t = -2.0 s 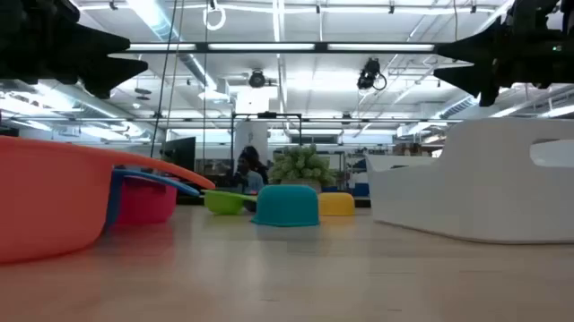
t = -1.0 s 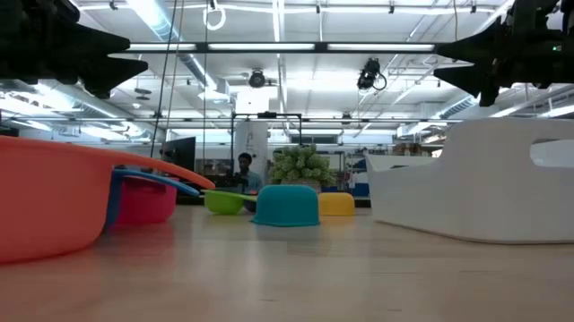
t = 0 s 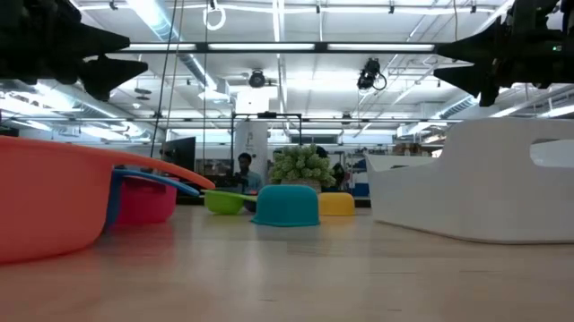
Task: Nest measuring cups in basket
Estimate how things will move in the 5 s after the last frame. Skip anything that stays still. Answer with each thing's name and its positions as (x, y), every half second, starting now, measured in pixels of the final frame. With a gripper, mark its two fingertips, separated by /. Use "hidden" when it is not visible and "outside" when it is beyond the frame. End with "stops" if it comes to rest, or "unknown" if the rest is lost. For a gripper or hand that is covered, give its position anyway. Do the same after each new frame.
robot's left gripper: (147, 67)/(129, 41) (147, 62)/(129, 25) (148, 65)/(135, 32) (148, 62)/(123, 24) (161, 43)/outside (152, 29)/outside (68, 33)/outside (45, 60)/outside (96, 107)/(60, 88) (99, 117)/(63, 94) (33, 136)/outside
robot's right gripper: (434, 53)/(432, 73) (435, 48)/(433, 70) (438, 37)/(434, 61) (442, 24)/(430, 51) (412, 32)/(404, 56) (382, 10)/(373, 38) (348, 3)/(342, 33) (338, 2)/(333, 32) (333, 3)/(328, 32) (326, 7)/(322, 32) (319, 23)/(315, 43)

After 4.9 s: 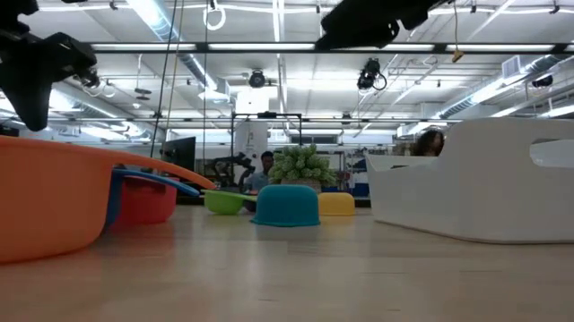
blue measuring cup: (85, 197) (85, 197) (85, 197) (85, 197) (78, 194) (65, 188) (72, 128) (79, 69) (64, 59) (59, 89) (54, 118)
robot's left gripper: (37, 131)/outside (40, 133)/outside (24, 176)/outside (12, 180)/outside outside outside outside (6, 38)/(6, 38) outside outside outside
robot's right gripper: (321, 25)/(317, 44) (311, 33)/(311, 50) (312, 31)/(311, 49) (312, 31)/(311, 49) (311, 29)/(310, 48) (311, 29)/(310, 48) (311, 29)/(310, 48) (310, 28)/(309, 47) (311, 28)/(310, 47) (308, 23)/(308, 43) (308, 21)/(307, 42)

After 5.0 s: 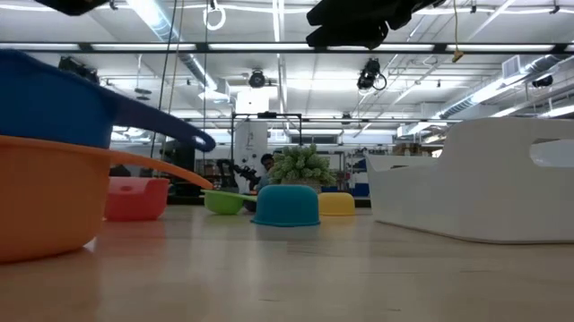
orange measuring cup: (45, 195) (46, 195) (48, 195) (48, 195) (45, 194) (35, 194) (35, 194) (25, 193) (18, 193) stops
blue measuring cup: (54, 118) (52, 122) (48, 177) (48, 177) (46, 176) (37, 175) (37, 175) (27, 176) (21, 176) stops
robot's left gripper: outside outside (27, 93)/outside (158, 107)/(128, 83) (176, 169)/(162, 148) (161, 154)/(151, 134) (144, 148)/(162, 126) (141, 182)/(166, 170) (128, 178)/(149, 169) (119, 182)/(136, 163) (133, 183)/(140, 170)
robot's right gripper: (308, 21)/(307, 42) (309, 19)/(307, 41) (309, 18)/(307, 41) (332, 26)/(326, 46) (359, 43)/(346, 60) (358, 34)/(345, 54) (364, 43)/(345, 55) (386, 37)/(358, 51) (389, 34)/(360, 49) (389, 33)/(359, 48) (385, 27)/(356, 44)

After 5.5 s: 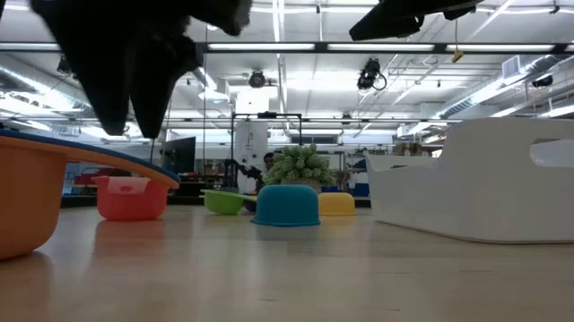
red measuring cup: (132, 198) (132, 198) (132, 198) (132, 198) (132, 198) (133, 195) (137, 187) (140, 179) (105, 125) (55, 70) (13, 43)
robot's left gripper: (144, 138)/(108, 135) (139, 156)/(85, 171) (145, 146)/(102, 155) (130, 149)/(93, 158) (130, 177)/(96, 187) (126, 184)/(106, 189) (118, 187)/(117, 187) (128, 162)/(128, 162) (136, 102)/(136, 102) outside outside
robot's right gripper: (378, 16)/(352, 36) (370, 15)/(351, 41) (361, 27)/(345, 46) (349, 38)/(338, 55) (347, 41)/(336, 58) (348, 42)/(336, 58) (347, 41)/(335, 57) (347, 40)/(335, 56) (355, 52)/(341, 66) (374, 57)/(357, 70) (376, 47)/(356, 64)

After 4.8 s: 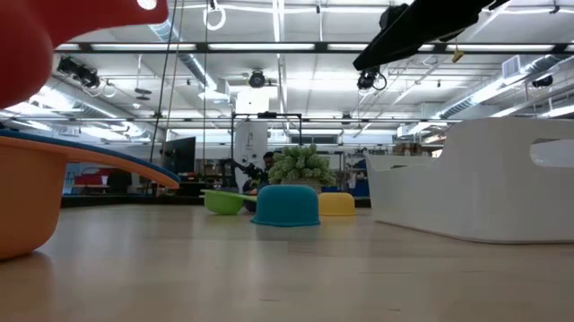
orange measuring cup: (21, 193) (9, 187) (1, 183) (0, 183) (0, 184) (3, 185) (13, 188) (48, 189) (82, 190) (109, 191) (109, 191)
blue measuring cup: (23, 176) (12, 174) (3, 172) (2, 172) (2, 172) (5, 174) (16, 178) (50, 180) (84, 183) (111, 185) (111, 185)
red measuring cup: (25, 38) (12, 82) (6, 138) (4, 161) (4, 163) (7, 165) (17, 170) (51, 174) (85, 178) (112, 181) (112, 181)
robot's left gripper: outside outside outside outside outside outside outside (45, 203)/(35, 209) (123, 195)/(116, 200) (136, 195)/(123, 202) (158, 149)/(147, 152)
robot's right gripper: (373, 53)/(356, 67) (371, 40)/(352, 58) (371, 39)/(353, 58) (373, 37)/(353, 57) (367, 25)/(347, 47) (369, 22)/(348, 46) (367, 18)/(346, 43) (363, 12)/(342, 37) (363, 13)/(343, 38) (363, 14)/(343, 39) (333, 64)/(325, 83)

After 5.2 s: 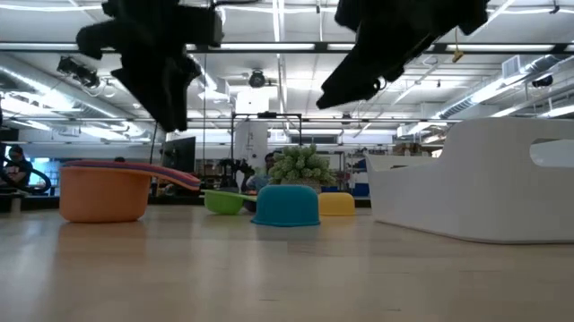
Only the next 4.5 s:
teal measuring cup: (287, 206) (287, 206) (287, 206) (287, 206) (287, 206) (287, 206) (287, 206) (286, 206) (279, 207) (260, 190)
robot's left gripper: (185, 132)/(174, 133) (203, 129)/(191, 130) (197, 110)/(184, 110) (178, 114)/(161, 113) (166, 92)/(147, 90) (152, 88)/(132, 81) (152, 88)/(133, 81) (152, 91)/(133, 85) (150, 90)/(129, 82) (149, 91)/(129, 79)
robot's right gripper: (321, 91)/(316, 107) (309, 119)/(308, 132) (267, 133)/(272, 143) (276, 160)/(284, 172) (266, 182)/(275, 192) (283, 184)/(288, 194) (285, 193)/(290, 203) (287, 204)/(291, 214) (288, 208)/(288, 210) (277, 163)/(277, 163)

